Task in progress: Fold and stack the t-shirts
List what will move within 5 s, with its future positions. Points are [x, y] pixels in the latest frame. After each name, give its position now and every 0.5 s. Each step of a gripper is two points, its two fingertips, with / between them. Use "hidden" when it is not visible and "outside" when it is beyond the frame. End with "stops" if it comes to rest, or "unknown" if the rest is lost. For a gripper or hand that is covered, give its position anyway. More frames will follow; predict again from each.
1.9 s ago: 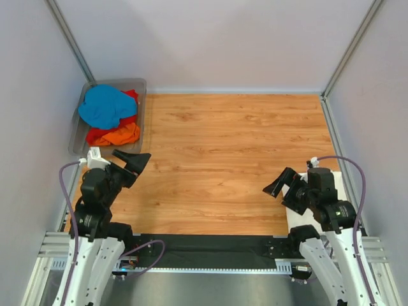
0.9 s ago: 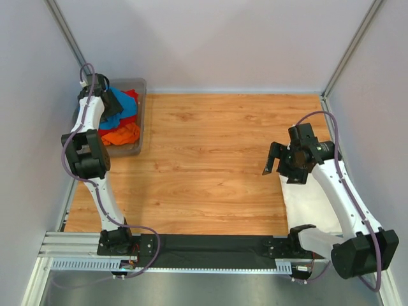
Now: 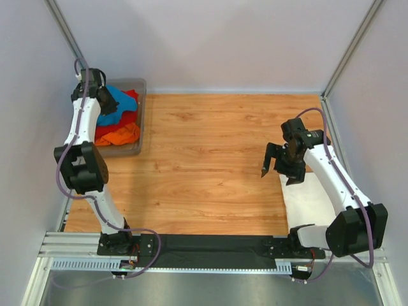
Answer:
blue t-shirt: [108, 105] [108, 108] [108, 108] [108, 108] [108, 107] [145, 121] [175, 161] [181, 193] [182, 193] [182, 193] [182, 181]
robot's left gripper: [116, 110]/[116, 110] [96, 77]/[110, 72] [117, 112]/[134, 106] [114, 123]/[128, 117] [119, 116]/[119, 116] [141, 68]/[141, 68] [168, 132]/[168, 132] [168, 186]/[184, 183] [165, 217]/[179, 211] [172, 208]/[182, 203] [173, 187]/[173, 187]
robot's right gripper: [263, 176]/[286, 184] [260, 179]/[283, 186] [259, 180]/[282, 187] [254, 171]/[276, 179] [253, 171]/[275, 178] [251, 168]/[273, 175] [238, 171]/[259, 172] [218, 223]/[237, 215] [215, 215]/[229, 208] [220, 214]/[223, 212] [224, 197]/[224, 197]

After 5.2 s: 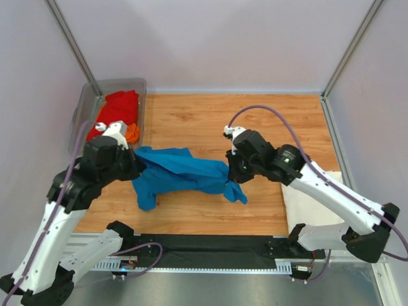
blue t-shirt: [182, 175] [151, 177] [156, 165] [189, 143] [137, 171] [180, 165] [217, 163] [216, 162] [214, 159] stops
robot's left gripper: [146, 165]/[146, 165] [75, 140]/[75, 140] [132, 83]/[132, 83] [134, 73]/[134, 73] [42, 112]/[42, 112] [191, 82]/[191, 82] [185, 112]/[198, 117] [173, 154]/[181, 155] [173, 172]/[182, 171] [165, 171]/[176, 169] [157, 182]/[168, 179]
robot's right gripper: [229, 177]/[229, 177] [198, 214]/[198, 214] [226, 170]/[226, 170] [239, 163]/[239, 163] [224, 181]/[224, 181] [252, 170]/[252, 170] [280, 180]/[282, 181] [261, 173]/[272, 176] [251, 173]/[261, 175] [251, 161]/[267, 164] [268, 187]/[272, 187]

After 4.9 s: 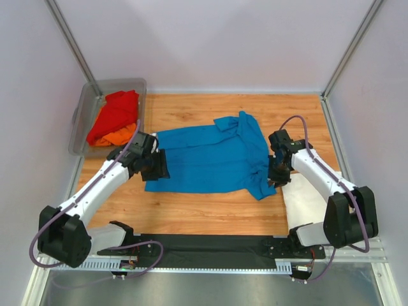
blue t-shirt: [215, 159] [215, 159] [215, 159] [215, 159] [215, 159] [215, 159] [214, 150] [190, 152] [220, 174] [218, 177] [223, 144]
robot's left gripper: [158, 179]/[169, 176] [153, 189]/[162, 186] [148, 187]/[157, 182] [141, 189]/[151, 181] [142, 192]/[149, 186] [147, 189]/[147, 188] [142, 161]/[142, 161] [118, 124]/[118, 124] [79, 131]/[79, 131] [94, 101]/[94, 101] [81, 113]/[81, 113]
robot's right gripper: [270, 186]/[274, 187] [260, 187]/[269, 188] [263, 187]/[266, 188] [267, 186]/[267, 186] [267, 176]/[267, 176] [267, 175]/[267, 175] [279, 144]/[279, 144] [303, 107]/[303, 107] [359, 126]/[359, 126] [349, 76]/[349, 76] [374, 94]/[374, 94]

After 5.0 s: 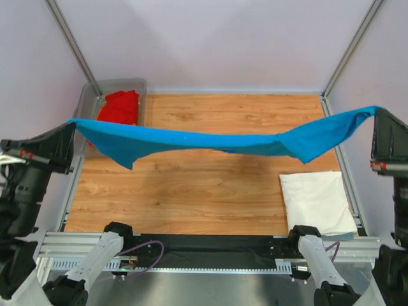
blue t-shirt: [223, 140] [224, 171] [221, 176] [212, 172] [213, 170] [220, 151] [226, 142] [230, 171] [217, 196] [214, 189] [213, 192]
robot's left gripper: [73, 118]/[73, 118] [62, 105]/[62, 105] [129, 130]/[129, 130] [133, 158]/[133, 158] [135, 151]/[135, 151] [117, 133]/[117, 133] [65, 124]/[65, 124] [77, 118]/[77, 118] [132, 164]/[132, 164] [132, 157]/[132, 157] [135, 173]/[135, 173]
robot's right gripper: [384, 103]/[384, 103] [394, 82]/[394, 82] [292, 81]/[292, 81] [250, 94]/[250, 94] [261, 93]/[261, 93] [291, 59]/[291, 59] [386, 61]/[386, 61] [366, 39]/[366, 39] [265, 100]/[265, 100] [253, 102]/[253, 102] [269, 123]/[269, 123]

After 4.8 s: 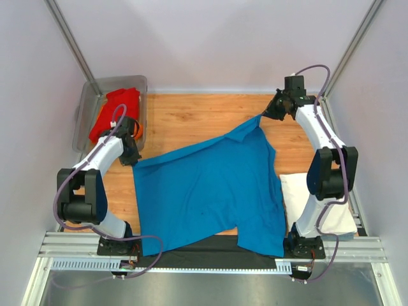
blue t-shirt: [214, 191] [212, 196] [211, 198] [211, 199] [210, 199] [210, 195] [207, 181] stops
robot's left gripper: [133, 165]/[133, 165] [135, 178]/[135, 178] [134, 183]/[134, 183] [125, 188]/[136, 183] [144, 173]/[150, 171] [143, 176]/[148, 173] [135, 177]/[141, 174] [137, 167]/[141, 165] [154, 168]/[158, 167] stops
robot's right gripper: [263, 114]/[263, 114] [275, 142]/[275, 142] [278, 153]/[278, 153] [275, 157]/[291, 165] [264, 141]/[278, 148] [264, 138]/[264, 139] [253, 111]/[255, 112] [260, 121]/[270, 126] [235, 143]/[241, 146] [236, 147]/[239, 148] [236, 148]/[240, 150]

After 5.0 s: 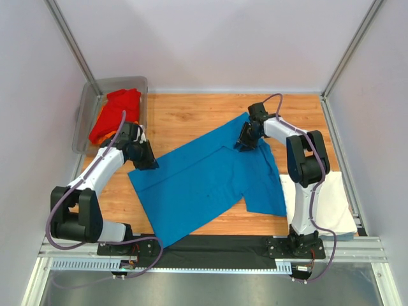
robot's left gripper: [156, 168]/[158, 166] [154, 167]/[156, 166] [153, 168]/[156, 167] [152, 169]/[156, 168] [155, 171]/[158, 169] [153, 175]/[156, 173] [151, 176]/[154, 174] [151, 176]/[154, 174] [141, 175]/[149, 170] [172, 168]/[180, 167] [221, 152]/[230, 154]
robot's right gripper: [236, 148]/[240, 150] [238, 148]/[238, 148] [239, 151]/[239, 151] [236, 144]/[248, 152] [241, 111]/[252, 114] [240, 112]/[246, 113] [242, 114]/[244, 115] [253, 112]/[253, 112] [256, 110]/[266, 115] [260, 132]/[265, 134] [256, 140]/[261, 143]

